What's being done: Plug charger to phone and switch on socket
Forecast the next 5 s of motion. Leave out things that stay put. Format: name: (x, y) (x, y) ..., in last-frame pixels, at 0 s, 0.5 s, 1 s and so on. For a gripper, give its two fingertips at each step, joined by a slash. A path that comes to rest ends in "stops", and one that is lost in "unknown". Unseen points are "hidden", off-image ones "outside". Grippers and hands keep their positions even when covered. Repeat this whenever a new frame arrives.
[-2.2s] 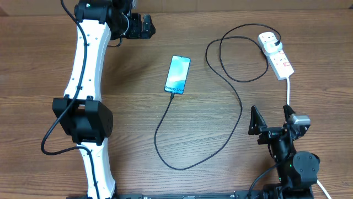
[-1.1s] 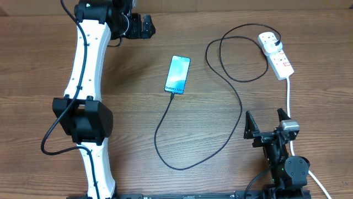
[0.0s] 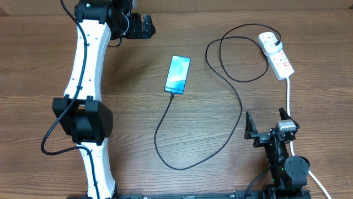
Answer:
robot's left gripper: (127, 33)/(152, 31) (127, 33)/(152, 31) (127, 33)/(152, 32) (134, 40)/(160, 43) (130, 29)/(158, 34) (112, 48)/(142, 52) (89, 75)/(119, 74) (88, 96)/(119, 96) (90, 107)/(121, 108) (90, 112)/(120, 112) (91, 118)/(120, 116)

